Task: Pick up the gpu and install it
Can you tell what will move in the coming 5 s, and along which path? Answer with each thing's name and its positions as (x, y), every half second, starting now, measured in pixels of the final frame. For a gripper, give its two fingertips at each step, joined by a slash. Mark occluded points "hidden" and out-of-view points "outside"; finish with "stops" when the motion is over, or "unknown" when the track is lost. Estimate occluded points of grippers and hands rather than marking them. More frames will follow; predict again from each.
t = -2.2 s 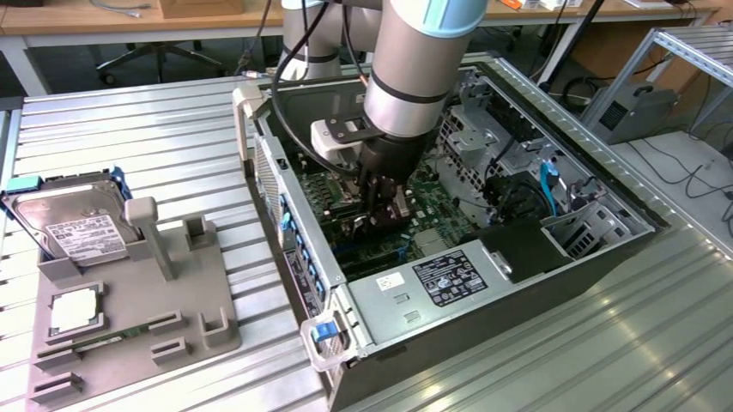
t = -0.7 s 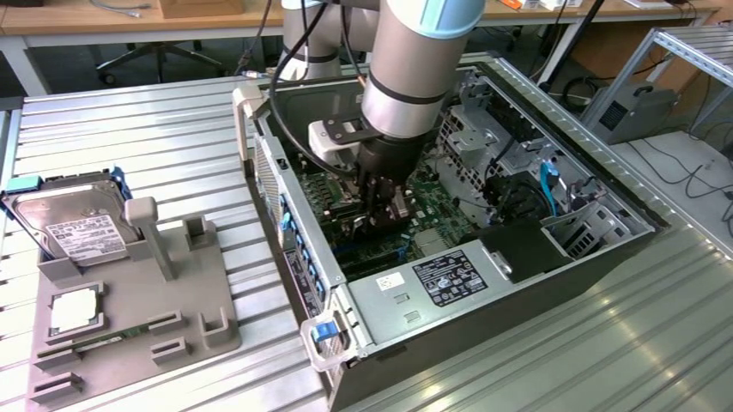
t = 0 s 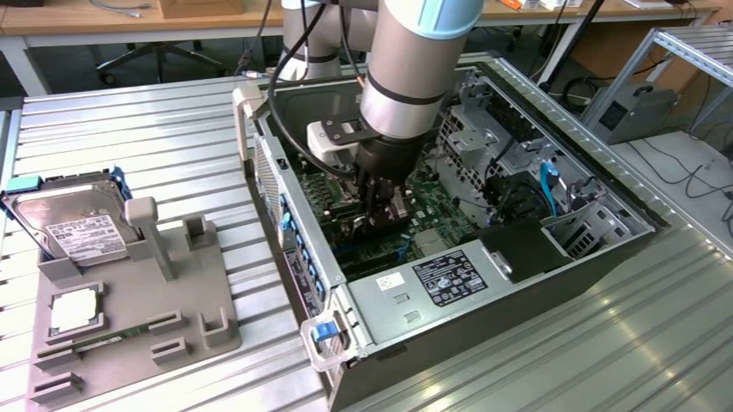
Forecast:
gripper: (362, 217)/(367, 227) (362, 217)/(367, 227) (362, 218)/(367, 227) (362, 218)/(366, 228) (362, 218)/(366, 228) (362, 218)/(366, 228) (361, 218)/(367, 229) (358, 211)/(370, 235) (356, 204)/(374, 239) (357, 198)/(376, 236) (358, 189)/(378, 226)

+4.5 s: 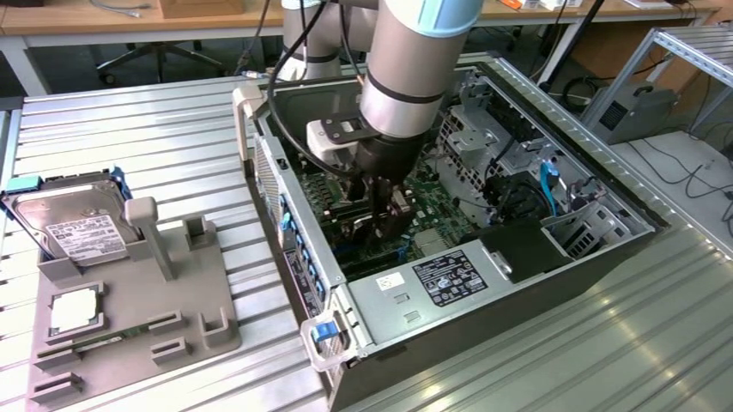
gripper: (357, 198)/(376, 236) (358, 189)/(378, 226) (360, 178)/(381, 217) (362, 171)/(384, 210) (363, 169)/(385, 207) (363, 169)/(385, 207) (363, 169)/(385, 207) (363, 170)/(384, 207) (367, 180)/(379, 201) (370, 187)/(375, 195) (373, 191)/(373, 191)

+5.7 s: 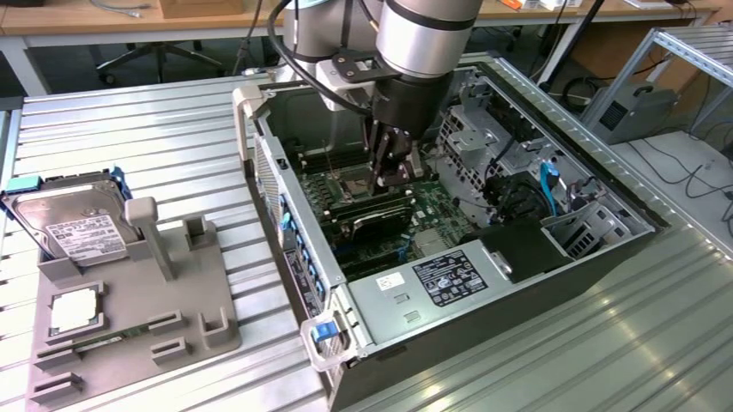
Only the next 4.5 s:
gripper: (377, 190)/(377, 190) (376, 192)/(376, 193) (374, 199)/(374, 200) (373, 205)/(373, 205) (371, 205)/(371, 206) (370, 206)/(370, 206) (369, 210)/(369, 210) stops

